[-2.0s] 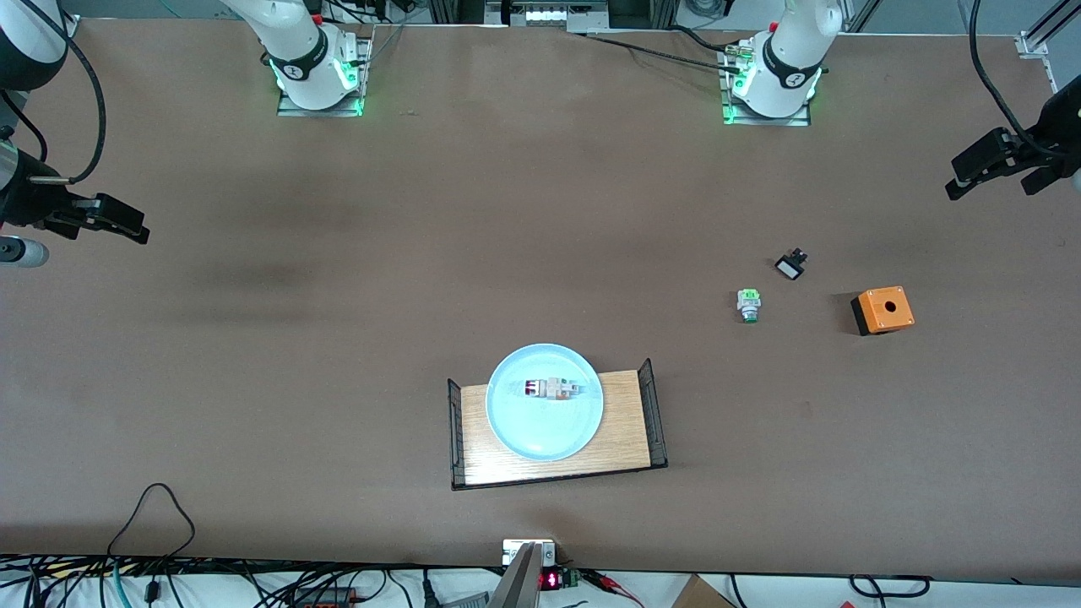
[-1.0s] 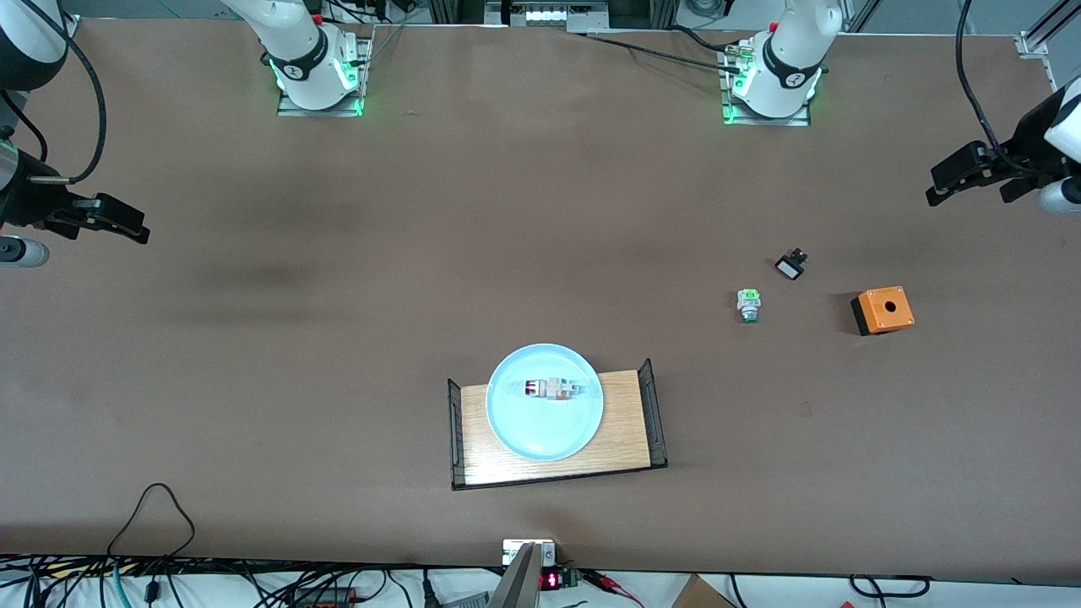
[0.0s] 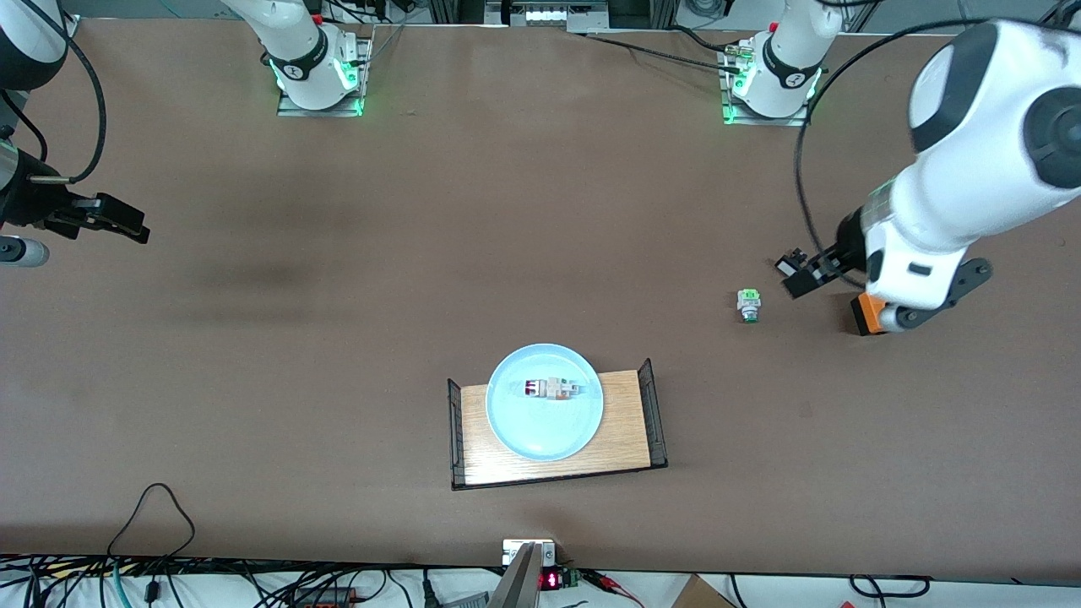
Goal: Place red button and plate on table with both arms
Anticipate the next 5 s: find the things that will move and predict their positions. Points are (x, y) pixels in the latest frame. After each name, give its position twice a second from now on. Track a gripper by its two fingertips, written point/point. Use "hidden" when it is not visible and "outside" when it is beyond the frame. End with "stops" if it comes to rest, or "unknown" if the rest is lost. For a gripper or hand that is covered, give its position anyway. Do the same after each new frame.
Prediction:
red push button: (551, 388) (551, 388) (551, 388) (551, 388) (551, 388) (551, 388) (550, 389) (552, 396) (610, 401) (689, 409) (764, 414)
robot's left gripper: (788, 288)/(837, 255) (736, 337)/(772, 290) (679, 361)/(703, 309) (625, 380)/(636, 325) (577, 415)/(583, 364) (560, 415)/(569, 367) (556, 414)/(563, 377) (559, 407)/(562, 390) (623, 414)/(625, 393) (717, 436)/(721, 414) (771, 433)/(780, 416)

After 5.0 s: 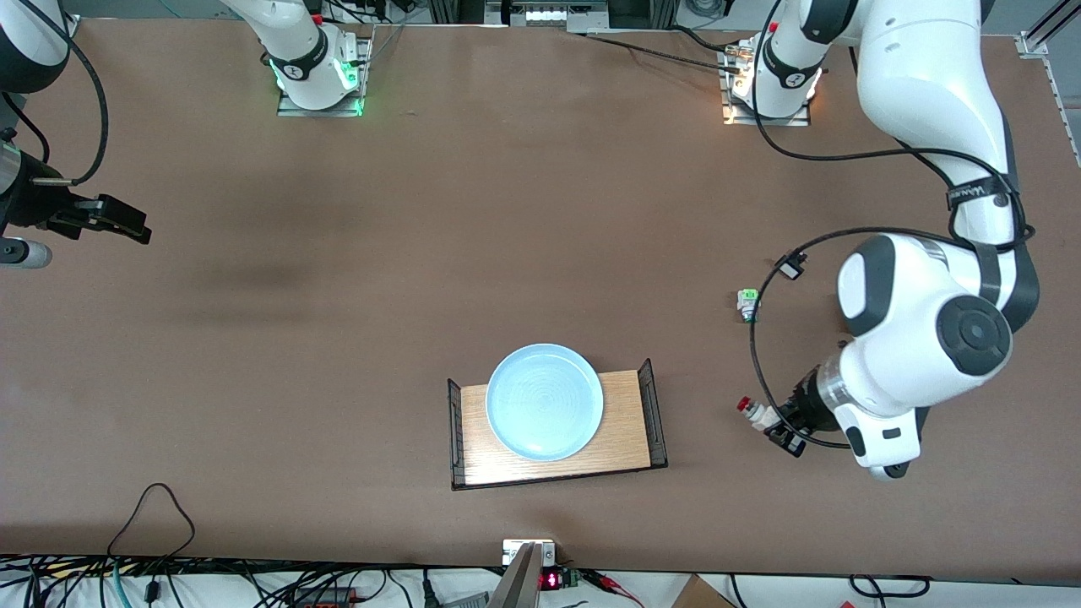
red push button: (762, 415) (802, 393) (831, 380) stops
robot's left gripper: (769, 434)/(778, 417) (812, 412)/(826, 403) (838, 391)/(854, 389) (827, 390)/(843, 389) (822, 390)/(848, 389) (860, 389)/(909, 386) (927, 341)/(986, 338) (947, 264)/(1016, 264) (951, 216)/(1022, 219) (951, 196)/(1023, 201) (948, 196)/(1019, 201)
robot's right gripper: (81, 233)/(145, 238) (96, 234)/(159, 239) (102, 235)/(166, 239) (210, 223)/(269, 239) (314, 241)/(365, 267) (399, 273)/(441, 302) (443, 296)/(479, 329) (468, 311)/(501, 343) (474, 338)/(503, 371) (476, 343)/(503, 375) (481, 353)/(504, 381)

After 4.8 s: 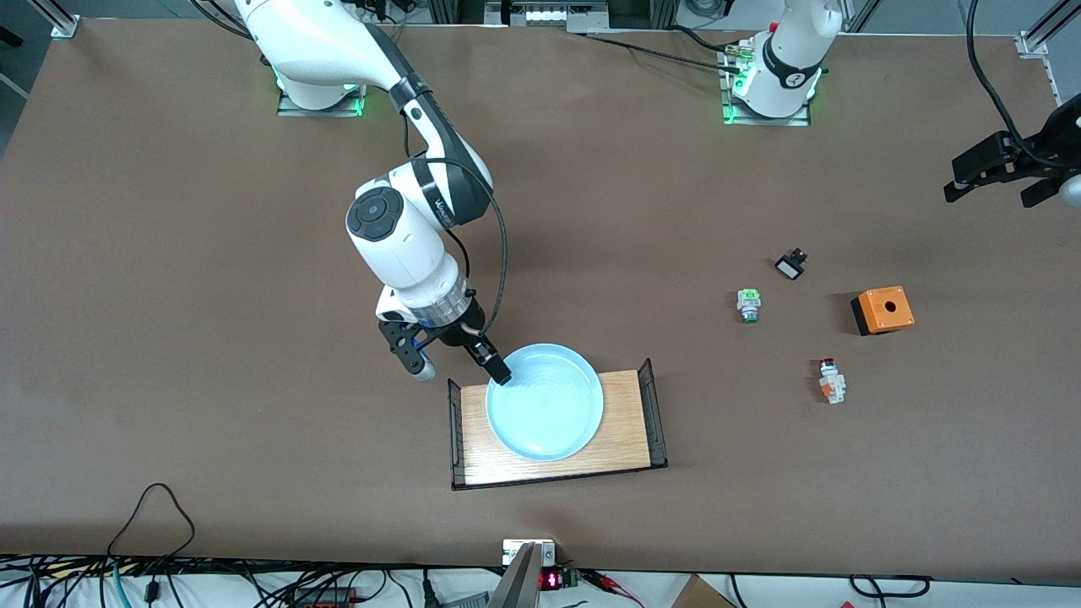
light blue plate: (544, 402) (543, 402) (535, 408) (540, 407) (542, 389) (510, 365) (394, 325) (287, 287) (278, 284) stops
robot's right gripper: (479, 351)/(504, 381) (488, 360)/(502, 377) (494, 366)/(499, 373) (502, 370)/(503, 371) (505, 347)/(506, 347) (474, 328)/(475, 329) (338, 294)/(339, 295) (223, 272)/(225, 272) (207, 286)/(208, 286) (223, 286)/(224, 286) (230, 275)/(232, 275)

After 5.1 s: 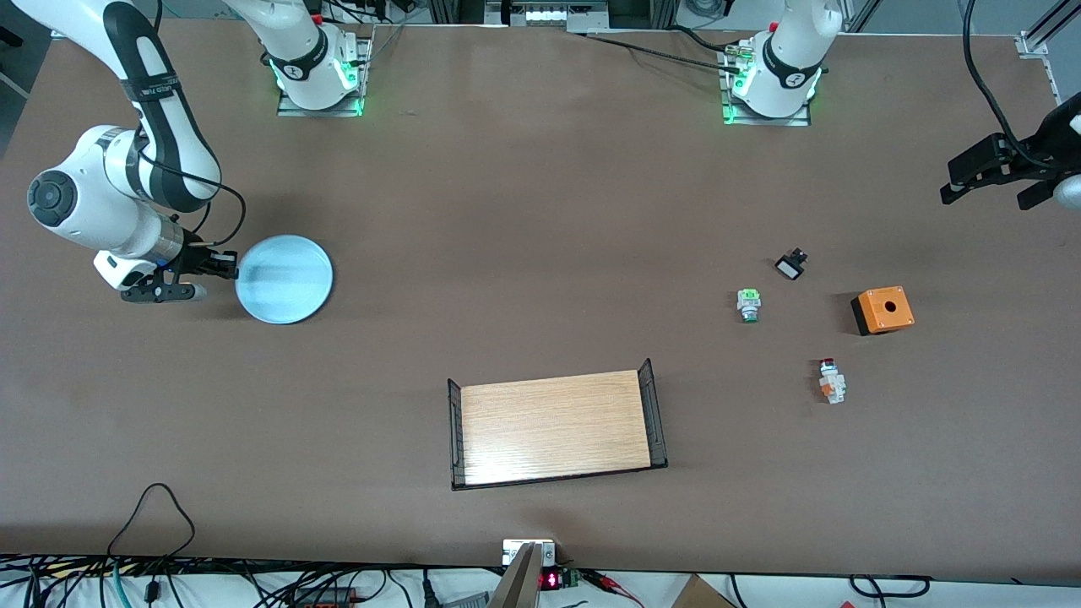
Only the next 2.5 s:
robot's right gripper: (227, 274)/(234, 274) (208, 282)/(246, 282) (160, 285)/(213, 284) (112, 261)/(174, 263) (67, 245)/(129, 249) (69, 234)/(131, 237)

